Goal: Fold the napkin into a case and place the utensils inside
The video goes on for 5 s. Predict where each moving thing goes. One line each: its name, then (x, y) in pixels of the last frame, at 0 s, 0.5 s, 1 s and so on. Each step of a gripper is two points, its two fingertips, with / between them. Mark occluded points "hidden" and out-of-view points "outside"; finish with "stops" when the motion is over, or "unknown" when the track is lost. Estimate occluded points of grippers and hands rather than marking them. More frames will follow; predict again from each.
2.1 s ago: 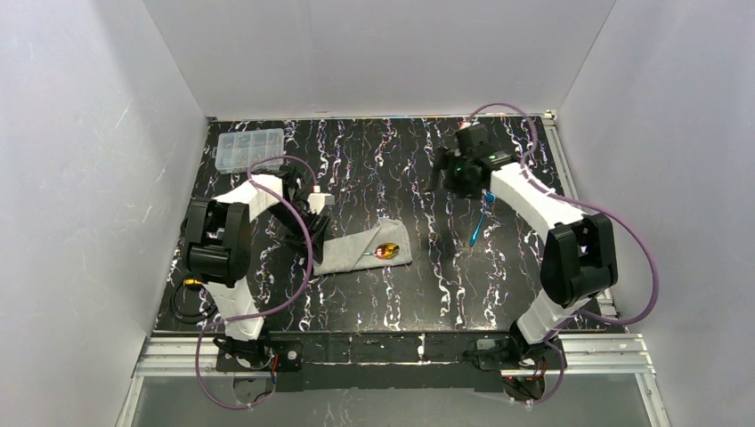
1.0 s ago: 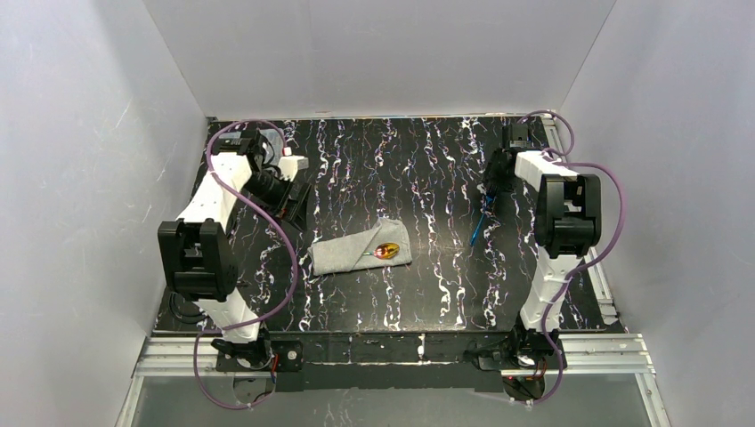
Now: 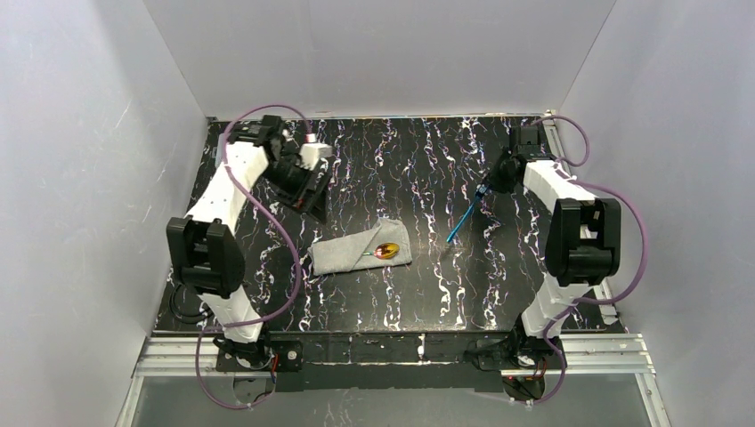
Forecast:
blue metallic fork: (467, 213) (436, 208) (409, 201) (398, 187) (386, 191) (386, 193) (386, 194) (394, 207) (404, 238) (401, 236) (394, 236)
left gripper: (316, 218)/(326, 222) (356, 220)/(367, 224) (387, 222)/(398, 226) (376, 228)/(382, 231) (357, 232)/(363, 234) (355, 236)/(361, 238) (353, 240)/(358, 241) (336, 244)/(342, 245) (313, 264)/(319, 263) stops
right gripper: (481, 186)/(487, 190) (450, 180)/(455, 184) (423, 172)/(427, 177) (413, 163)/(417, 168) (398, 164)/(406, 171) (405, 167)/(410, 173) (412, 169)/(414, 174) (432, 189)/(435, 194) (439, 220)/(442, 225) (434, 220)/(438, 225) (426, 222)/(430, 226)

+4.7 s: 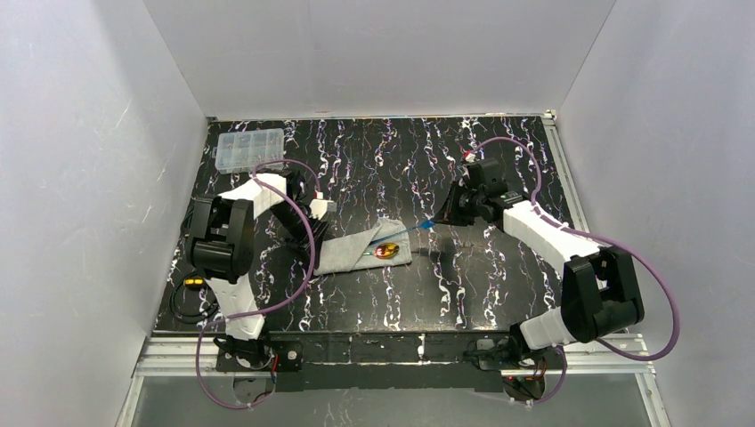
blue metallic fork: (399, 235) (388, 239) (367, 246) (359, 248) stops
left gripper: (313, 267)/(319, 265) (313, 267)/(319, 265) (313, 267)/(319, 265) (313, 267)/(319, 265) (313, 264)/(319, 263) (310, 244)/(318, 245) (301, 220)/(312, 220) (298, 228)/(309, 222) (294, 234)/(306, 222) (289, 235)/(302, 221) (286, 240)/(299, 225)
right gripper: (432, 219)/(435, 224) (419, 224)/(423, 229) (398, 229)/(401, 233) (389, 230)/(393, 234) (386, 228)/(397, 234) (405, 217)/(425, 225) (449, 206)/(465, 213) (475, 208)/(494, 214) (496, 212)/(517, 218) (484, 226)/(505, 232) (481, 229)/(501, 234)

